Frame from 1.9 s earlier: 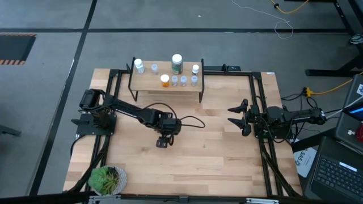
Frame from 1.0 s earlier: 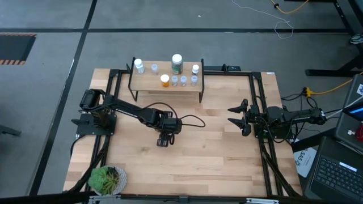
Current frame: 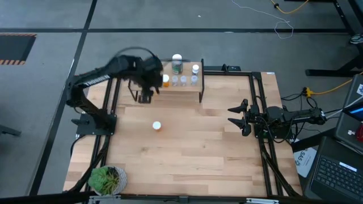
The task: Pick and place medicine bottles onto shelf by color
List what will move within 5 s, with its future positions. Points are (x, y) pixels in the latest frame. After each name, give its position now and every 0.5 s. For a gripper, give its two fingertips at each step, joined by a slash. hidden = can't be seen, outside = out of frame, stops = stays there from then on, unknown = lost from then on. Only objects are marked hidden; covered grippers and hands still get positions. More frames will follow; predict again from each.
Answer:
robot's left gripper: (155, 85)/(155, 93) (156, 75)/(156, 81) (156, 70)/(157, 78) (157, 67)/(158, 77) (156, 81)/(155, 91) (156, 112)/(151, 121) (159, 118)/(155, 127) (160, 120)/(156, 130) (161, 122)/(158, 131) (162, 123)/(159, 130) (162, 116)/(160, 123)

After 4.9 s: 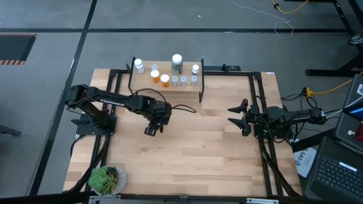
robot's left gripper: (163, 120)/(161, 127) (153, 92)/(152, 100) (146, 77)/(147, 84) (146, 75)/(147, 82) (147, 69)/(149, 79) (140, 72)/(143, 82) (142, 96)/(143, 106) (147, 102)/(148, 112) (148, 105)/(149, 115) stops

